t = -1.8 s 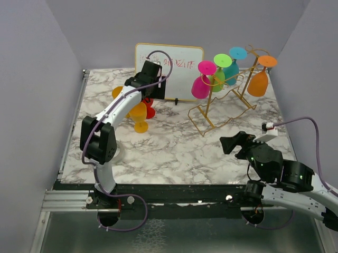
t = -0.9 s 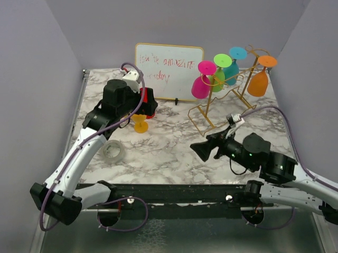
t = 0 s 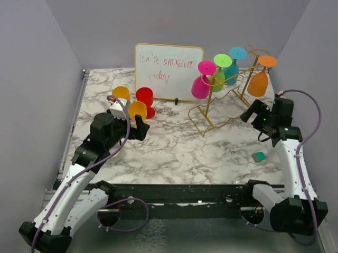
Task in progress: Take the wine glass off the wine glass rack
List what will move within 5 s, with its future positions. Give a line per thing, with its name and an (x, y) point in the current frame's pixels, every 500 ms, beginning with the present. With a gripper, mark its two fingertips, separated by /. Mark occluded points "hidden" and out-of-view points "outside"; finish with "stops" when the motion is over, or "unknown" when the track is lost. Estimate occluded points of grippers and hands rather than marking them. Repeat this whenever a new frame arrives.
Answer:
robot's left gripper: (131, 121)/(149, 125) (127, 127)/(145, 131) (128, 127)/(146, 131) (130, 127)/(147, 132) (131, 127)/(148, 132) (132, 128)/(149, 133) stops
robot's right gripper: (242, 116)/(258, 126) (263, 90)/(273, 104) (264, 70)/(267, 82) (270, 66)/(271, 76) (272, 64)/(272, 71) (273, 63)/(273, 66) (273, 63)/(273, 66) (272, 64)/(272, 64) (272, 66)/(272, 66) (275, 67)/(275, 67) (278, 68)/(278, 68)

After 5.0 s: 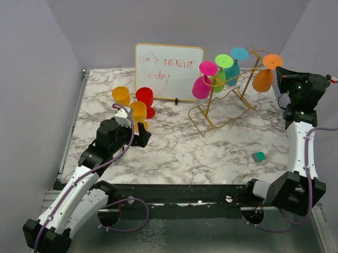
orange wine glass: (266, 74) (267, 76) (269, 80) (265, 94) (248, 109) (226, 120) (209, 132) (200, 141) (199, 141) (195, 136) (192, 135)
robot's left gripper: (133, 129)/(150, 133) (133, 129)/(150, 133) (134, 129)/(150, 134) (134, 129)/(151, 134) (134, 129)/(151, 134) (140, 129)/(156, 133) (170, 129)/(179, 134) (196, 143)/(200, 148) (199, 144)/(199, 144) (196, 144)/(196, 144) (192, 143)/(192, 143)
robot's right gripper: (278, 68)/(278, 68) (280, 69)/(280, 69) (281, 69)/(281, 69) (275, 86)/(275, 86) (260, 100)/(260, 100) (233, 113)/(233, 113) (214, 130)/(214, 130) (210, 139)/(210, 139) (209, 142)/(209, 142) (206, 146)/(206, 143) (191, 154)/(192, 152)

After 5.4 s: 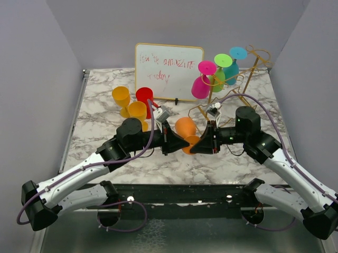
orange wine glass: (187, 133) (189, 134) (186, 138) (182, 137) (184, 129) (187, 126) (184, 131) (179, 135) (178, 136) (179, 138) (179, 140)
robot's left gripper: (189, 142)/(189, 142) (188, 143)/(188, 143) (170, 131)/(182, 141) (151, 128)/(169, 136) (130, 113)/(149, 116) (136, 111)/(152, 115) (146, 111)/(158, 118) (156, 113)/(165, 119) (178, 123)/(185, 131) (178, 126)/(183, 132) (179, 132)/(180, 133)
robot's right gripper: (190, 151)/(190, 149) (190, 151)/(190, 151) (187, 155)/(187, 155) (182, 162)/(183, 162) (182, 155)/(182, 155) (192, 148)/(192, 148) (187, 156)/(187, 156) (186, 154)/(186, 154) (185, 156)/(185, 155) (189, 155)/(189, 155) (189, 156)/(189, 156)

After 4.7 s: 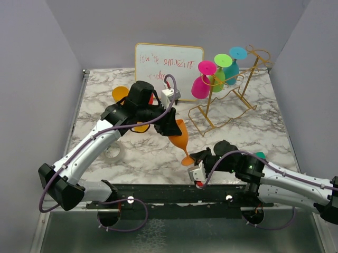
orange wine glass: (180, 139) (179, 140) (178, 141) (178, 142) (178, 142) (178, 142) (170, 137) (147, 129) (126, 121) (110, 115) (116, 112)
robot's left gripper: (179, 130)/(182, 133) (179, 133)/(180, 133) (178, 135)/(179, 136) (178, 136)/(179, 137) (179, 137)/(179, 138) (180, 140)/(180, 140) (175, 137)/(175, 137) (155, 130)/(155, 130) (131, 123)/(131, 123) (115, 114)/(115, 114) (123, 111)/(123, 111)
robot's right gripper: (190, 156)/(190, 156) (190, 156)/(190, 156) (190, 157)/(190, 157) (190, 157)/(190, 157) (190, 157)/(190, 157) (191, 157)/(191, 155) (193, 158)/(192, 150) (192, 154)/(197, 140) (194, 138)/(205, 130) (201, 137)/(215, 133) (207, 134)/(222, 132)

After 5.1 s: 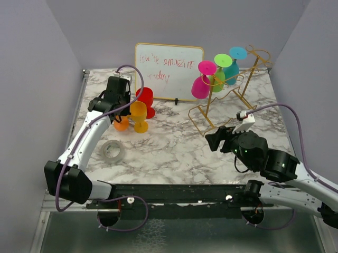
pink wine glass: (203, 82) (203, 82) (203, 82) (203, 82) (203, 82) (203, 82) (203, 82) (204, 83) (208, 86) (212, 88) (216, 90)
green wine glass: (218, 75) (218, 75) (218, 75) (218, 75) (218, 75) (218, 75) (218, 75) (219, 75) (222, 77) (226, 79) (229, 79)
blue wine glass: (232, 68) (232, 68) (232, 68) (232, 68) (232, 68) (232, 68) (232, 68) (233, 68) (235, 69) (237, 69) (239, 70)
gold wire wine glass rack: (230, 93) (230, 93) (230, 93) (230, 93) (230, 93) (230, 93) (230, 93) (231, 93) (234, 94) (237, 95) (241, 96)
robot's left gripper: (124, 110)/(124, 110) (127, 114)/(127, 114) (123, 113)/(127, 113) (120, 113)/(126, 113) (114, 108)/(125, 109) (120, 115)/(135, 117) (137, 134)/(151, 138) (138, 131)/(152, 136) stops
robot's right gripper: (207, 135)/(221, 133) (210, 135)/(225, 134) (209, 135)/(224, 134) (208, 135)/(223, 134) (201, 141)/(219, 141) (200, 136)/(218, 142) (201, 127)/(216, 136) (201, 130)/(216, 138) (217, 131)/(231, 141) (232, 133)/(245, 146) (238, 130)/(250, 143)

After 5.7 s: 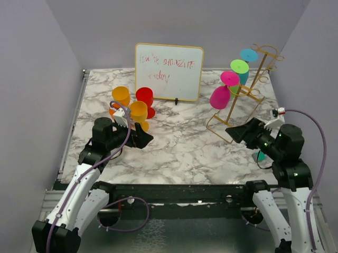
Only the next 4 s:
pink wine glass: (223, 92) (223, 92) (223, 92) (223, 92) (223, 92) (221, 92) (225, 91) (231, 90) (235, 89)
green wine glass: (234, 81) (234, 81) (234, 81) (234, 81) (234, 81) (233, 81) (230, 80) (227, 79) (227, 79)
robot's right gripper: (227, 128)/(238, 133) (234, 91)/(247, 93) (232, 74)/(246, 78) (230, 76)/(240, 79) (231, 75)/(238, 78) (231, 77)/(236, 79) (233, 76)/(236, 77) stops

